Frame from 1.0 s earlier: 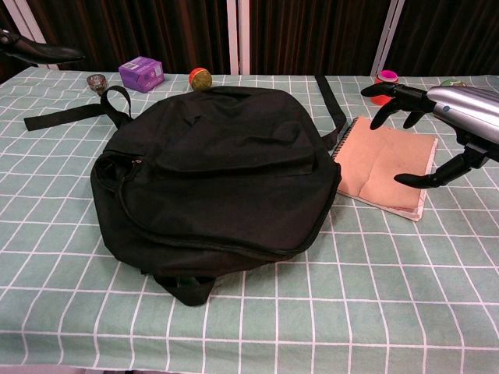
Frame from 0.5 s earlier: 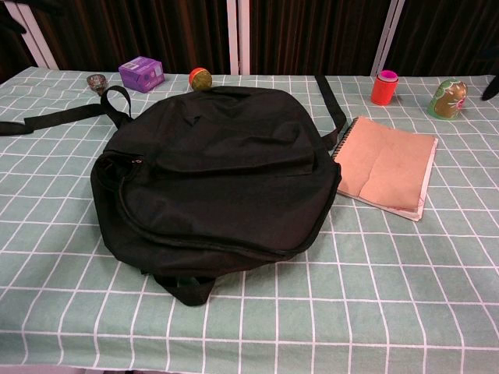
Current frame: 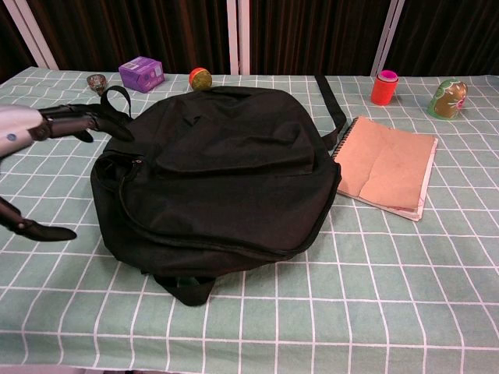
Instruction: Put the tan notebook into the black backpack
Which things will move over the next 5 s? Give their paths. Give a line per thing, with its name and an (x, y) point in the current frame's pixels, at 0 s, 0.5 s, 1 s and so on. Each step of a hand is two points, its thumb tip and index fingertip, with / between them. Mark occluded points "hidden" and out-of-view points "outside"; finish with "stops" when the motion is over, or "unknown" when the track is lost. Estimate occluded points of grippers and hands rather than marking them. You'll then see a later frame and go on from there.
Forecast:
black backpack: (216, 184) (216, 184) (216, 184) (216, 185) (220, 175) (215, 170) (211, 173) (211, 175) (206, 172) (204, 171) (204, 168)
tan spiral notebook: (384, 167) (384, 167) (384, 167) (384, 167) (384, 167) (384, 167) (380, 165) (370, 159) (357, 152) (351, 149) (359, 154)
left robot hand: (76, 235)/(133, 139) (148, 257)/(197, 174) (166, 252)/(209, 185) (190, 197)/(207, 167) (206, 90)/(218, 68) (186, 66)/(198, 53) (179, 69)/(190, 62) (183, 75)/(193, 69) (187, 76)/(195, 72) (185, 77)/(194, 72) (182, 69)/(192, 63)
right robot hand: outside outside outside outside outside (484, 187)/(460, 127) (447, 200)/(403, 147) (409, 189)/(371, 152) (380, 180)/(347, 144) (366, 159)/(342, 137) (360, 157)/(350, 147)

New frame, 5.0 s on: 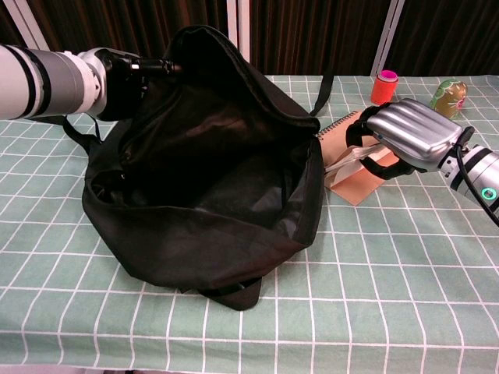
black backpack: (204, 168) (203, 154) (202, 152) (203, 152) (203, 153) (200, 143) (196, 136) (198, 134) (197, 134) (199, 140) (205, 156)
tan spiral notebook: (359, 154) (405, 154) (363, 137) (257, 187) (217, 199) (214, 191) (219, 174) (221, 160) (216, 152) (214, 153) hidden
left robot hand: (182, 69)/(192, 63) (173, 37)/(185, 31) (175, 24)/(186, 19) (171, 11)/(182, 5) (157, 0)/(171, 0) (144, 0)/(160, 0) (140, 0)/(156, 0) (135, 0)/(150, 0) (130, 0)/(146, 0) (130, 23)/(144, 12) (151, 90)/(172, 46)
right robot hand: (360, 157)/(350, 147) (409, 113)/(392, 101) (393, 88)/(368, 76) (262, 129)/(230, 115) (192, 153)/(165, 144) (204, 164)/(179, 150) (218, 155)/(196, 143) (219, 144)/(201, 130) (228, 129)/(204, 108) (325, 151)/(288, 97) outside

